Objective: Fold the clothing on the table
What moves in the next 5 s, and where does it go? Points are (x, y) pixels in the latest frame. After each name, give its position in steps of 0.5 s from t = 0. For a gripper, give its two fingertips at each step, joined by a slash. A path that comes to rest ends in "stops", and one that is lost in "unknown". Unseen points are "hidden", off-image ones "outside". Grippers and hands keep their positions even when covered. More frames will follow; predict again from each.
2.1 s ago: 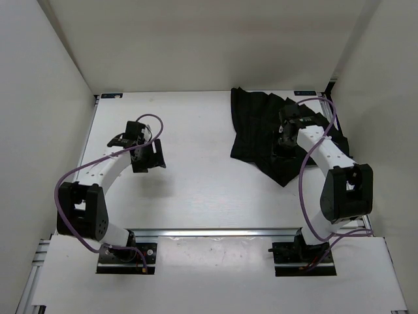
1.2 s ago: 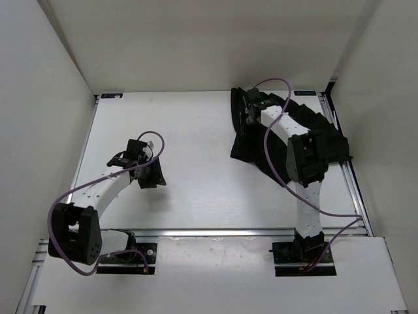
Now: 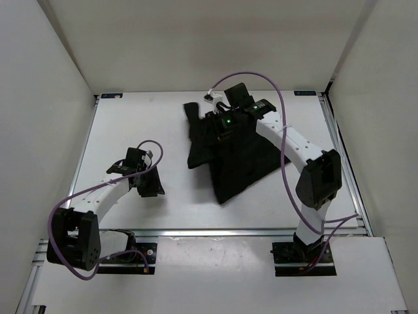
black pleated skirt: (235, 150) (184, 168) (182, 169) (214, 156) (235, 156) (234, 155) (225, 145) stops
robot's left gripper: (157, 194)/(164, 192) (157, 192)/(163, 191) (155, 191)/(160, 189) (155, 180)/(164, 178) (170, 170)/(179, 166) (174, 166)/(183, 162) (183, 164)/(192, 160) (198, 155)/(208, 152) (194, 160)/(204, 156) (202, 167)/(202, 167) (198, 152)/(198, 152)
robot's right gripper: (203, 145)/(205, 144) (222, 167)/(232, 167) (204, 173)/(211, 173) (248, 148)/(256, 149) (235, 162)/(245, 162) (215, 172)/(221, 172) (206, 154)/(211, 156) (228, 143)/(233, 145) (243, 151)/(249, 154) (244, 156)/(250, 159) (257, 168)/(267, 173)

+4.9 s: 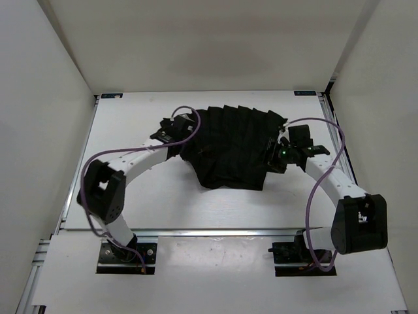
black pleated skirt: (227, 144) (222, 146) (221, 146) (221, 146) (216, 145) (215, 145) (215, 145) (214, 145) (214, 145) (212, 144) (205, 141)
robot's left gripper: (200, 155)/(200, 155) (191, 156)/(191, 156) (189, 155)/(189, 155) (188, 155)/(188, 155) (182, 153)/(182, 153) (182, 153)/(182, 153) (177, 151)/(177, 151) (184, 162)/(184, 162) (183, 158)/(183, 158) (180, 155)/(180, 155) (173, 159)/(173, 159)
robot's right gripper: (254, 165)/(264, 169) (254, 183)/(254, 183) (241, 191)/(241, 191) (246, 193)/(246, 193) (245, 189)/(245, 189) (237, 181)/(237, 181) (245, 180)/(245, 180) (246, 173)/(246, 173) (228, 180)/(228, 180) (231, 182)/(231, 182) (241, 178)/(241, 178)

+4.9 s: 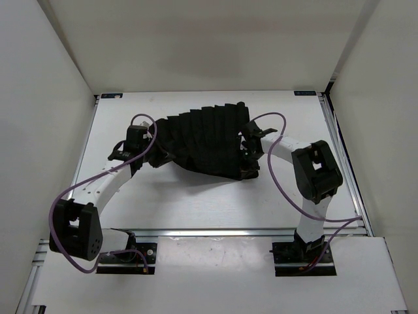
black pleated skirt: (206, 140) (202, 145) (201, 147) (200, 148) (202, 149) (204, 149) (208, 154) (210, 160) stops
robot's left gripper: (174, 157)/(174, 157) (174, 167)/(174, 167) (172, 171)/(172, 171) (171, 173)/(171, 173) (171, 172)/(171, 172) (166, 170)/(166, 170) (173, 180)/(173, 180) (172, 190)/(178, 183) (169, 205)/(173, 198) (164, 196)/(170, 190) (173, 197)/(173, 197)
robot's right gripper: (241, 178)/(241, 178) (236, 160)/(243, 160) (249, 171)/(255, 173) (246, 174)/(251, 177) (246, 176)/(250, 178) (254, 172)/(254, 172) (265, 179)/(265, 179) (264, 189)/(264, 189) (252, 192)/(252, 192) (253, 191)/(253, 191) (253, 190)/(255, 191)

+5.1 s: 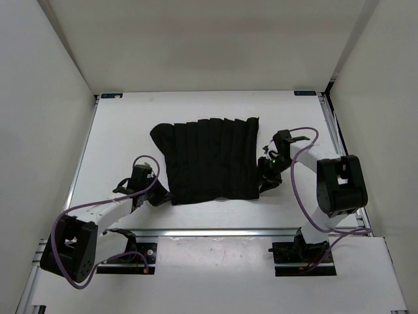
black pleated skirt: (209, 160) (209, 160) (206, 159) (205, 159) (206, 147) (217, 132) (226, 144) (222, 175) (227, 172) (226, 169) (224, 174)
robot's left gripper: (173, 197)/(173, 197) (172, 197)/(172, 197) (172, 198)/(172, 198) (170, 197)/(170, 197) (168, 197)/(168, 197) (179, 107)/(179, 107) (176, 144)/(176, 144) (172, 128)/(172, 128) (187, 128)/(187, 128) (181, 138)/(181, 138) (179, 169)/(179, 169)
robot's right gripper: (253, 189)/(259, 191) (255, 197)/(261, 199) (248, 192)/(254, 195) (256, 188)/(261, 191) (244, 188)/(244, 188) (272, 101)/(272, 101) (269, 153)/(269, 153) (278, 130)/(278, 130) (269, 135)/(269, 135) (268, 140)/(268, 140) (257, 192)/(257, 192)

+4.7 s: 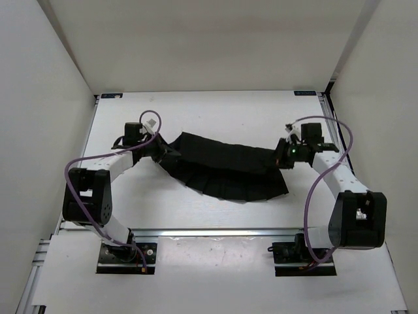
black pleated skirt: (226, 169) (222, 177) (218, 185) (220, 182) (222, 179) (222, 175) (221, 175) (221, 176) (222, 176) (224, 176) (231, 172)
robot's left gripper: (180, 155)/(180, 155) (177, 169)/(177, 169) (167, 151)/(173, 147) (189, 144)/(189, 144) (183, 157)/(183, 157) (179, 162)/(179, 162) (178, 164)/(178, 164) (179, 167)/(179, 167) (207, 147)/(207, 147) (226, 173)/(226, 173) (227, 177)/(227, 177)
robot's right gripper: (265, 165)/(265, 165) (252, 200)/(252, 200) (253, 201)/(259, 202) (253, 198)/(253, 198) (255, 174)/(255, 174) (273, 147)/(287, 154) (267, 164)/(278, 172) (257, 181)/(257, 181) (265, 175)/(265, 175) (264, 175)/(264, 175) (267, 163)/(267, 163)

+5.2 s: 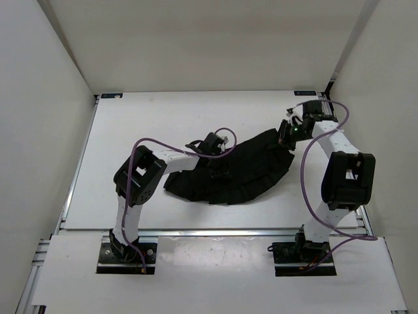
black pleated skirt: (234, 170) (220, 171) (211, 173) (210, 174) (209, 175) (210, 177) (209, 181) (207, 183) (207, 183) (207, 183) (202, 182)
robot's left gripper: (231, 179)/(231, 179) (230, 178)/(230, 178) (224, 174)/(224, 174) (186, 141)/(186, 141) (165, 174)/(165, 174) (186, 180)/(186, 180) (187, 180)/(187, 180) (169, 170)/(169, 170) (189, 174)/(189, 174) (182, 187)/(182, 187) (154, 174)/(171, 167)
robot's right gripper: (266, 149)/(266, 149) (228, 148)/(228, 148) (226, 151)/(226, 151) (234, 150)/(234, 150) (234, 152)/(234, 152) (214, 157)/(214, 157) (198, 164)/(201, 165) (200, 159)/(200, 159) (229, 152)/(229, 152) (238, 163)/(238, 163) (260, 165)/(262, 166)

